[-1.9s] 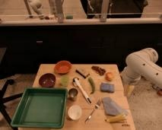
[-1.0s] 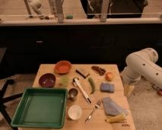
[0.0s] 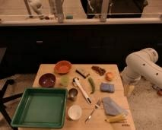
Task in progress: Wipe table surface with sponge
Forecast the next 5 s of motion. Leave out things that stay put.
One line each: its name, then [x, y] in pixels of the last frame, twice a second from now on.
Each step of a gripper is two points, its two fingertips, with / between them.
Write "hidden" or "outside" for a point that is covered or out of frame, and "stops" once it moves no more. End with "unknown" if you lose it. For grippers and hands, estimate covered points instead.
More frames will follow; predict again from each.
robot's right gripper: [126, 95]/[121, 76] [125, 94]/[121, 76] [124, 95]/[122, 77] [121, 95]/[119, 78] [118, 95]/[114, 78] [115, 94]/[111, 79] [113, 94]/[111, 80] [114, 95]/[112, 80] [114, 95]/[115, 81] [113, 95]/[113, 81] [112, 96]/[111, 82]

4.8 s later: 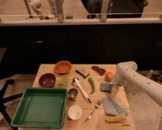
blue sponge: [107, 88] [107, 88] [106, 88] [107, 88] [107, 87] [108, 87] [107, 88] [109, 90] [111, 90] [110, 89] [109, 90]
robot's right gripper: [112, 96]/[112, 82] [111, 96]/[110, 82] [111, 94]/[110, 85] [111, 89]/[111, 88] [111, 88]/[111, 87] [112, 88]/[112, 87] [111, 88]/[111, 88] [112, 90]/[112, 90] [116, 90]/[116, 89] [115, 90]/[115, 89] [112, 91]/[112, 90]

